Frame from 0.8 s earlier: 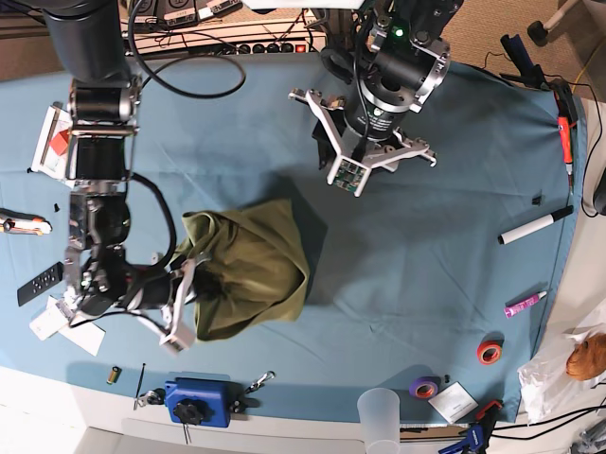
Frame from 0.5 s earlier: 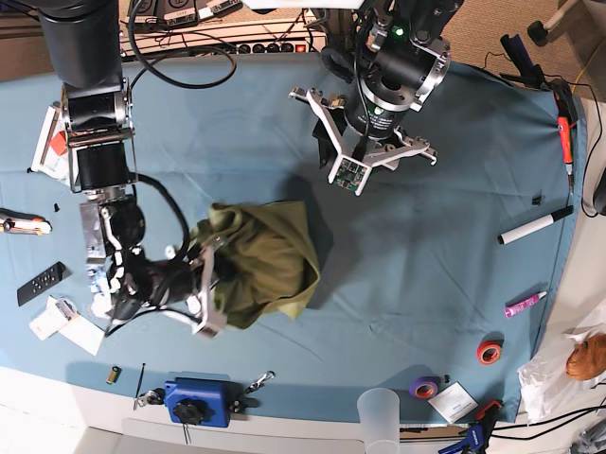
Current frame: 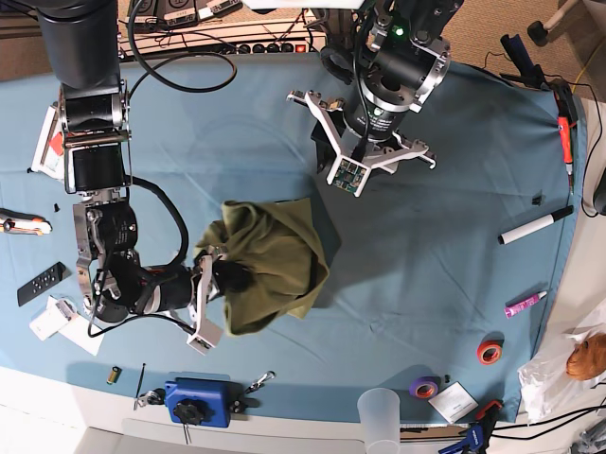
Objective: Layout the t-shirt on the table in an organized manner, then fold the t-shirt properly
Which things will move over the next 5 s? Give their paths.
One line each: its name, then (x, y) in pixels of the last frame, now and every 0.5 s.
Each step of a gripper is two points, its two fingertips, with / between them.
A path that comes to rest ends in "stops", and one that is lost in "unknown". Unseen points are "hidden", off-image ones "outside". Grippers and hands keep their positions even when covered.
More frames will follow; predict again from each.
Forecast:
olive green t-shirt: (266, 264) (291, 273) (296, 250) (272, 215) (251, 221) (240, 232) (229, 242) (227, 249) (221, 252) (221, 252) (224, 247)
robot's left gripper: (347, 187)/(323, 177) (368, 196)/(344, 187) (435, 207)/(411, 203) (440, 206)/(416, 204) (437, 206)/(413, 204) (434, 205)/(411, 202) (422, 204)/(398, 199) (422, 204)/(398, 199) (374, 213)/(350, 204) (295, 246)/(276, 234) (248, 247)/(231, 231)
robot's right gripper: (244, 268)/(241, 271) (280, 282)/(279, 286) (278, 232)/(276, 236) (242, 207)/(240, 212) (216, 242)/(214, 244) (207, 240)/(204, 243) (210, 266)/(208, 270) (197, 269)/(193, 279) (193, 331)/(182, 345) (150, 352)/(135, 356) (219, 260)/(215, 261)

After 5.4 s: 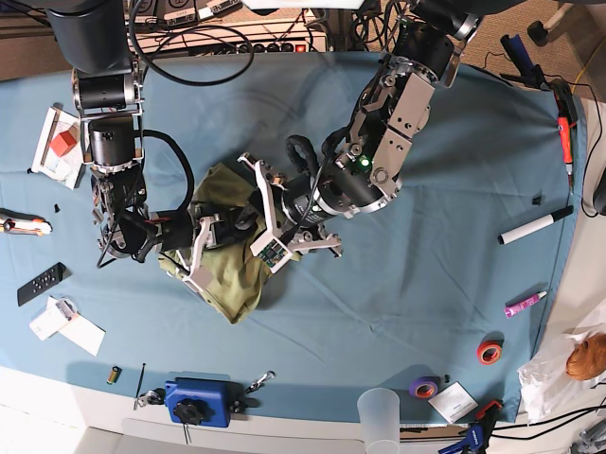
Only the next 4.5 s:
robot's left gripper: (257, 244)/(240, 229) (280, 259)/(261, 244) (409, 263)/(408, 262) (464, 212)/(463, 212) (515, 156)/(513, 156) (510, 61)/(509, 61) (498, 2)/(497, 2) outside outside outside
robot's right gripper: (251, 205)/(249, 205) (195, 288)/(195, 288) (118, 299)/(118, 299) (114, 240)/(113, 240) (100, 158)/(100, 158) (117, 61)/(116, 62) (171, 3)/(170, 3) outside outside outside

